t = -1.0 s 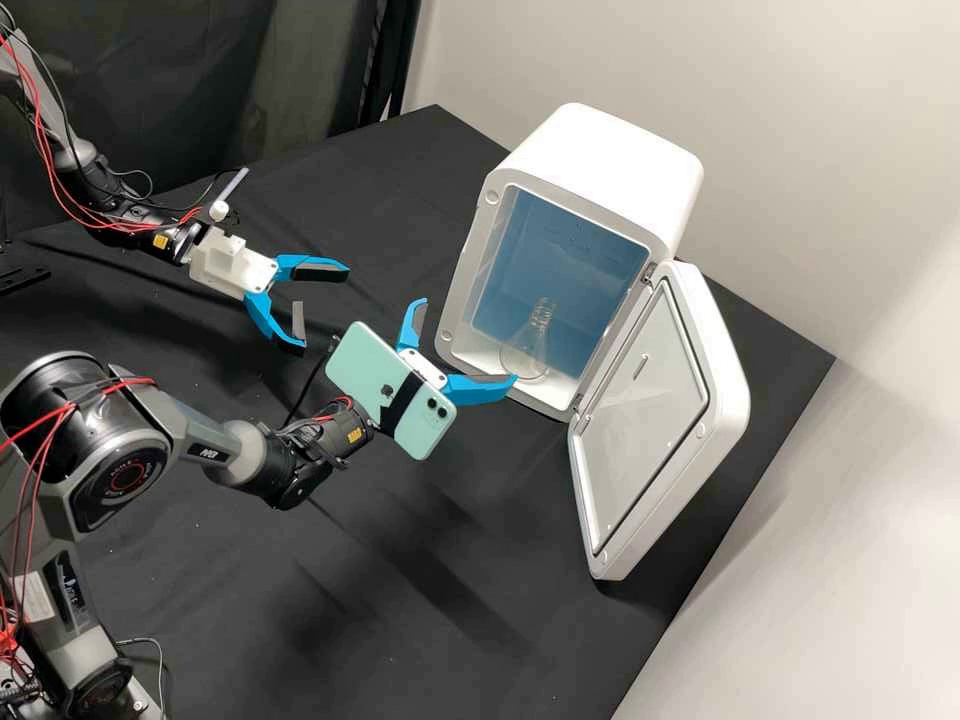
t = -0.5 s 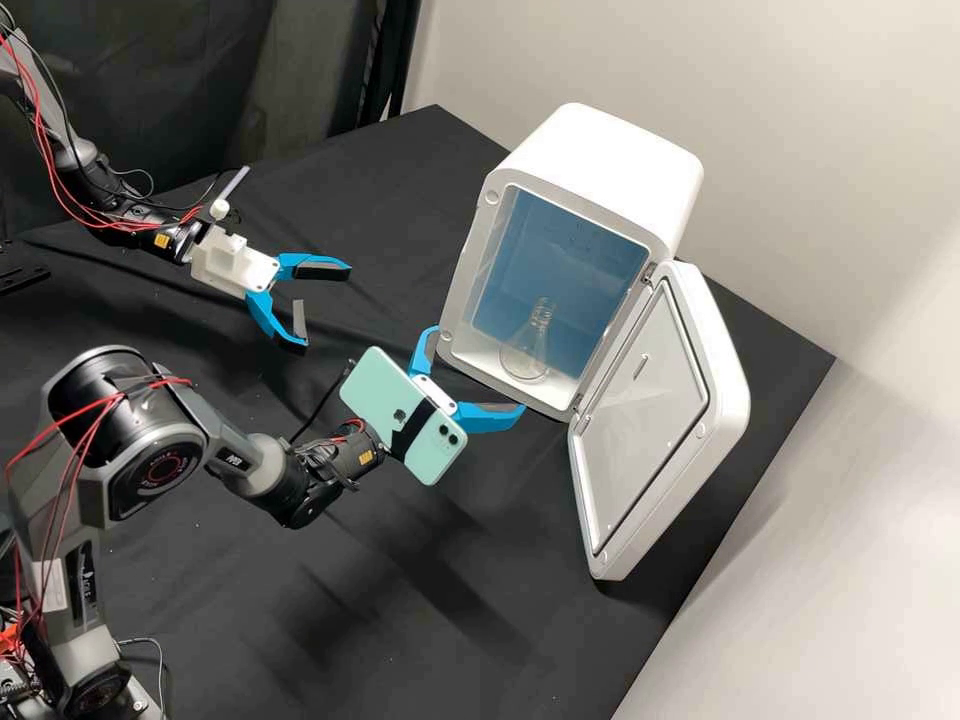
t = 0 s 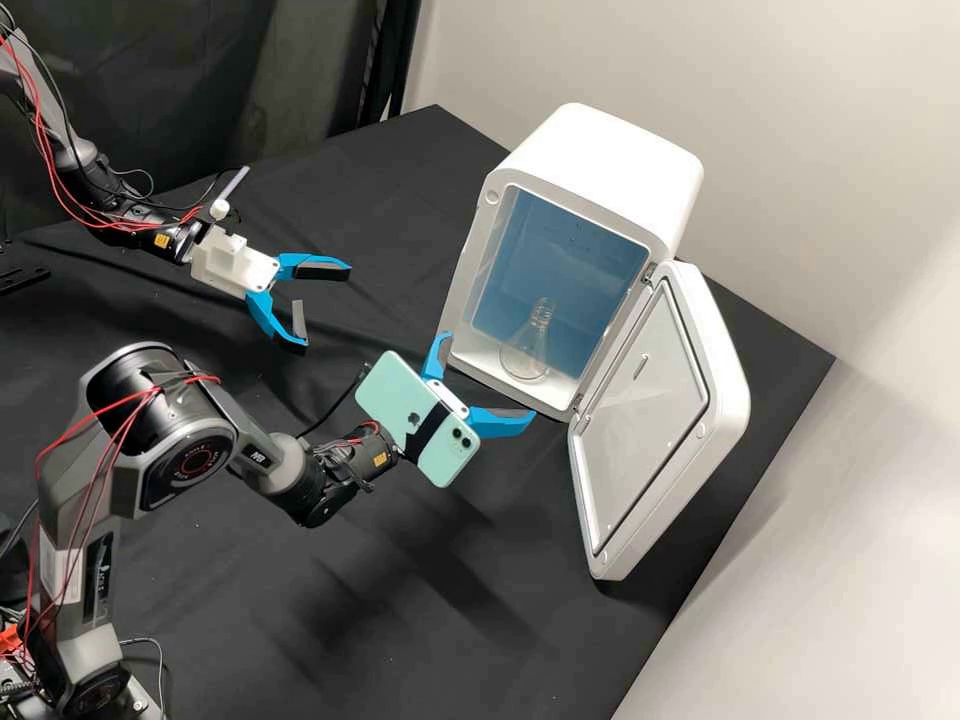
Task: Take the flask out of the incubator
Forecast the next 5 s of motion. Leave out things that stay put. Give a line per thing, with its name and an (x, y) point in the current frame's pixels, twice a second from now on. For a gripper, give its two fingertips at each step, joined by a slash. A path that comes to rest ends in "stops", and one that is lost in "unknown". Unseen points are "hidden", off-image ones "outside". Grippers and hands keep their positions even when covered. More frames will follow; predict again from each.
right gripper: (451, 333)/(535, 412) (462, 322)/(546, 395) (449, 314)/(531, 380) (463, 316)/(544, 381) (478, 312)/(561, 372) (476, 316)/(562, 364) (491, 326)/(575, 376) (510, 318)/(592, 375) (490, 301)/(571, 355) (492, 306)/(565, 353) (499, 315)/(562, 355)

